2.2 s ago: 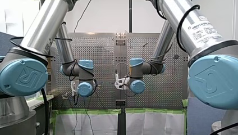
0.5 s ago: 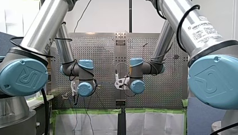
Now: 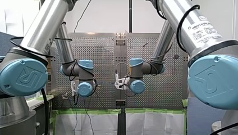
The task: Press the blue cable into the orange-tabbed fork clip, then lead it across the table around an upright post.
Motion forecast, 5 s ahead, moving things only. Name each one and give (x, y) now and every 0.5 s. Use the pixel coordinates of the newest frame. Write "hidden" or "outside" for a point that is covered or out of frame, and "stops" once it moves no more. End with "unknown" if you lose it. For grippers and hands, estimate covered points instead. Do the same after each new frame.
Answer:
robot's left gripper: (93, 82) (93, 82) (93, 82) (93, 82) (93, 82) (93, 83) (92, 86) (92, 86) (92, 86) (88, 87) (85, 86)
robot's right gripper: (128, 80) (128, 80) (128, 80) (128, 80) (128, 80) (128, 80) (129, 90) (129, 91) (129, 91) (128, 86) (124, 75)

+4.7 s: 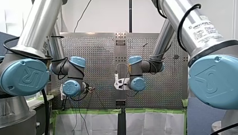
blue cable: (83, 99) (82, 99) (82, 100) (82, 102) (82, 104) (82, 104) (82, 106) (83, 105) stops
robot's left gripper: (86, 88) (85, 86) (85, 85) (80, 89) (84, 90) (84, 94) (83, 100) (85, 95) (85, 89) stops
robot's right gripper: (127, 82) (123, 74) (120, 79) (117, 90) (115, 93) (115, 93) (116, 92) (118, 94) stops

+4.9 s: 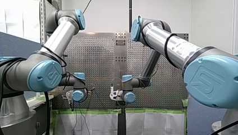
robot's left gripper: (85, 90) (86, 90) (86, 93) (85, 93) (86, 91) (85, 92) (85, 98) (86, 98) (86, 92) stops
robot's right gripper: (119, 93) (120, 93) (120, 93) (122, 92) (124, 90) stops

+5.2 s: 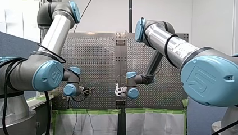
robot's left gripper: (88, 92) (91, 92) (95, 89) (100, 89) (100, 90) (100, 90) (100, 95) (100, 91) stops

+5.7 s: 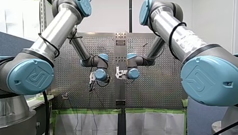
blue cable: (91, 96) (92, 92) (93, 89) (94, 86) (95, 83) (95, 81) (96, 78) (98, 78) (99, 78) (100, 77) (101, 77)
robot's left gripper: (108, 79) (111, 66) (111, 54) (111, 49) (113, 44) (115, 38) (117, 35) (121, 34) (126, 35) (129, 33) (133, 38)
robot's right gripper: (125, 75) (127, 61) (128, 47) (130, 43) (132, 41) (135, 35) (139, 31) (143, 32) (147, 32) (152, 34) (156, 35)

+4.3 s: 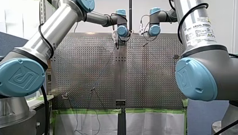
blue cable: (99, 77) (101, 77) (102, 78) (103, 79) (104, 79) (104, 79) (105, 79) (105, 79) (107, 77) (109, 76) (112, 74)
robot's left gripper: (128, 33) (131, 36) (135, 39) (136, 43) (136, 46) (136, 50) (136, 50) (135, 50) stops
robot's right gripper: (150, 33) (154, 35) (158, 35) (162, 36) (163, 43) (162, 47) (161, 53) (160, 57) (160, 63) (163, 71) (164, 77)

